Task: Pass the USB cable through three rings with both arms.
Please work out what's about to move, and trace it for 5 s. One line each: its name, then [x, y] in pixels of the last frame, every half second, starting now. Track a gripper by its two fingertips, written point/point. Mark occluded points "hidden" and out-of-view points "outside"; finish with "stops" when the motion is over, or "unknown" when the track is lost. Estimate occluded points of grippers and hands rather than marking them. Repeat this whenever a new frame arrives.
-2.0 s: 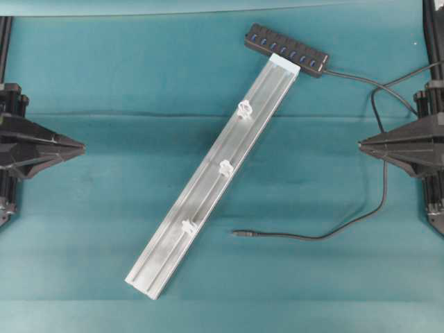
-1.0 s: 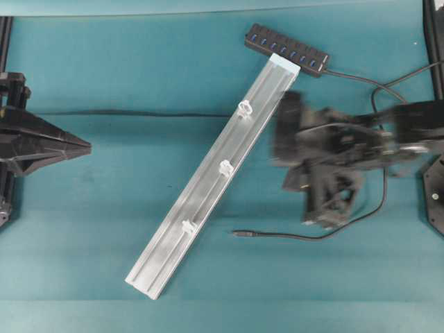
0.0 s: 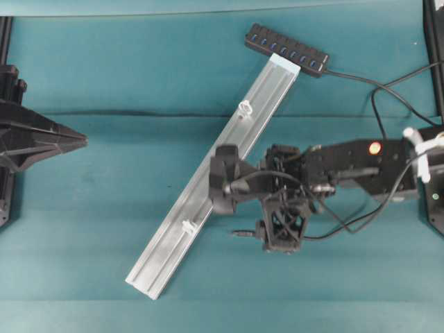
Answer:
black USB cable: [371, 163] [371, 163] [371, 163] [371, 163] [371, 163] [372, 156] [376, 123] [381, 89] [384, 77] [387, 71] [383, 71]
robot's left gripper: [80, 138]/[80, 138] [85, 139]/[85, 139] [86, 139]/[86, 139] [86, 139]/[86, 139] [85, 139]/[85, 139] [85, 139]/[85, 139] [83, 138]/[83, 138] [77, 137]/[77, 137] [56, 121]/[56, 121] [106, 121]/[106, 121] [136, 94]/[139, 136]
robot's right gripper: [257, 234]/[259, 191] [256, 251]/[256, 210] [265, 258]/[265, 218] [266, 253]/[266, 221] [263, 244]/[263, 231] [263, 243]/[263, 236] [272, 200]/[271, 192] [299, 128]/[298, 121] [306, 51]/[304, 44] [307, 52]/[303, 45] [298, 57]/[294, 52]

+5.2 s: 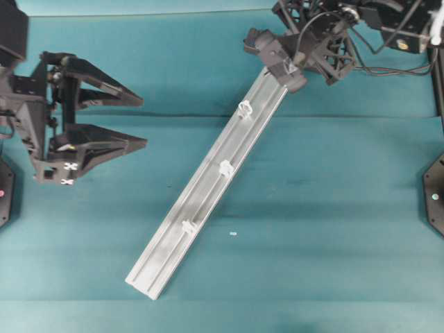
black USB cable: [381, 71] [374, 70] [359, 67] [349, 62] [345, 59] stops
robot's left gripper: [144, 95]/[148, 143] [156, 91]/[163, 138] [158, 89]/[165, 135] [157, 92]/[165, 138] [163, 82]/[175, 123] [194, 78]/[212, 112] [216, 93]/[234, 124] [227, 102]/[245, 131] [233, 101]/[250, 131] [234, 103]/[250, 131] [233, 104]/[247, 133]
robot's right gripper: [293, 59]/[289, 54] [282, 75]/[278, 70] [272, 87]/[267, 82] [261, 100]/[256, 95] [255, 103]/[251, 98] [254, 106]/[250, 101] [254, 107]/[250, 101] [254, 107]/[250, 101] [253, 107]/[249, 102] [254, 109]/[250, 103] [256, 110]/[252, 105]

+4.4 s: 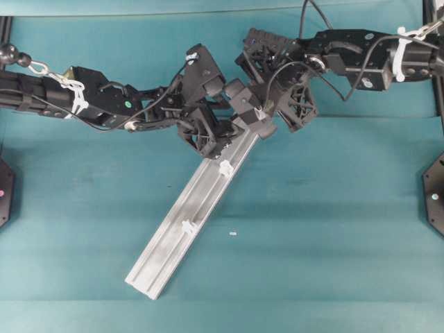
black USB cable: [345, 59] [345, 59] [345, 59] [345, 59] [345, 59] [345, 59] [341, 57] [336, 57] [332, 58] stops
robot's left gripper: [233, 102]/[250, 132] [233, 103]/[248, 131] [234, 102]/[247, 131] [236, 107]/[247, 131] [238, 116]/[240, 120] [238, 116]/[240, 119] [235, 114]/[237, 118] [226, 123]/[228, 126] stops
robot's right gripper: [253, 108]/[249, 103] [256, 110]/[252, 104] [253, 112]/[249, 106] [252, 109]/[249, 104] [252, 110]/[248, 104] [253, 111]/[247, 102] [260, 118]/[244, 81] [254, 116]/[238, 78] [245, 131]/[229, 95] [237, 128]/[228, 109] [234, 121]/[232, 116]

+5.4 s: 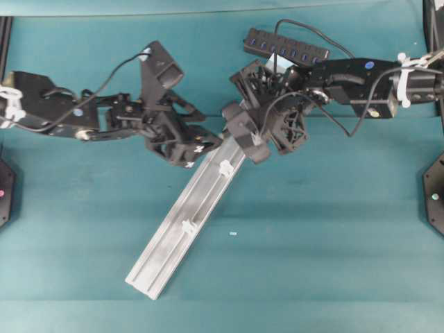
black USB cable: [331, 58] [333, 59] [336, 60] [336, 61] [336, 63] [334, 65] stops
robot's left gripper: [207, 113]/[228, 141] [172, 108]/[190, 138] [139, 100]/[151, 133] [124, 93]/[133, 128] [121, 92]/[130, 127] [120, 93]/[129, 128] [122, 99]/[131, 131] [134, 110]/[145, 141] [169, 135]/[183, 164] [195, 154]/[212, 178] [207, 162]/[225, 184]
robot's right gripper: [241, 124]/[238, 120] [248, 130]/[245, 126] [250, 140]/[247, 137] [248, 145]/[244, 142] [242, 148]/[238, 145] [236, 158]/[233, 155] [231, 164]/[227, 161] stops

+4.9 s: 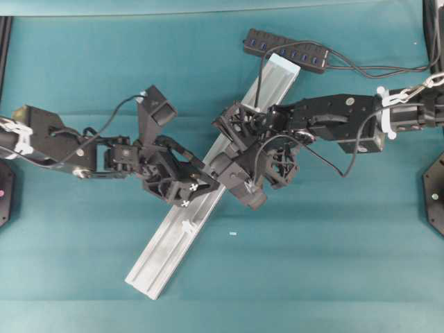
black USB cable: [333, 67] [333, 67] [333, 67] [333, 67] [333, 68] [331, 72] [329, 74] stops
robot's left gripper: [204, 162]/[223, 184] [210, 162]/[228, 184] [218, 170]/[223, 176] [219, 171]/[221, 174] [218, 172]/[220, 175] [201, 184]/[203, 187] [200, 184]/[202, 186] [200, 184]/[202, 186] [199, 183]/[201, 185] [194, 178]/[206, 190] [157, 189]/[173, 212]
robot's right gripper: [229, 162]/[226, 159] [229, 162]/[226, 158] [230, 162]/[226, 158] [229, 161]/[225, 157] [236, 167]/[222, 147] [241, 166]/[222, 130] [231, 179]/[213, 145] [225, 184]/[211, 160] [216, 174]/[213, 169] [214, 173]/[211, 168] [217, 179]/[213, 174]

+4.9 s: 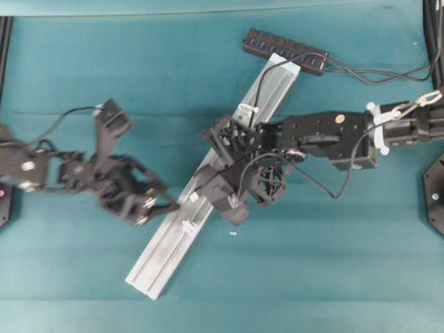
black USB cable: [328, 76] [327, 78] [326, 82] [329, 90] [331, 98] stops
robot's left gripper: [168, 182]/[184, 202] [119, 193]/[132, 218] [107, 182]/[111, 215] [104, 180]/[105, 213] [103, 179]/[104, 213] [111, 186]/[109, 216] [147, 198]/[150, 227] [164, 215]/[174, 244] [169, 218]/[180, 246] [177, 234]/[179, 241] [177, 236]/[178, 239]
robot's right gripper: [217, 178]/[213, 173] [217, 186]/[213, 182] [212, 196]/[207, 192] [199, 208]/[195, 204] [191, 220]/[186, 217] stops

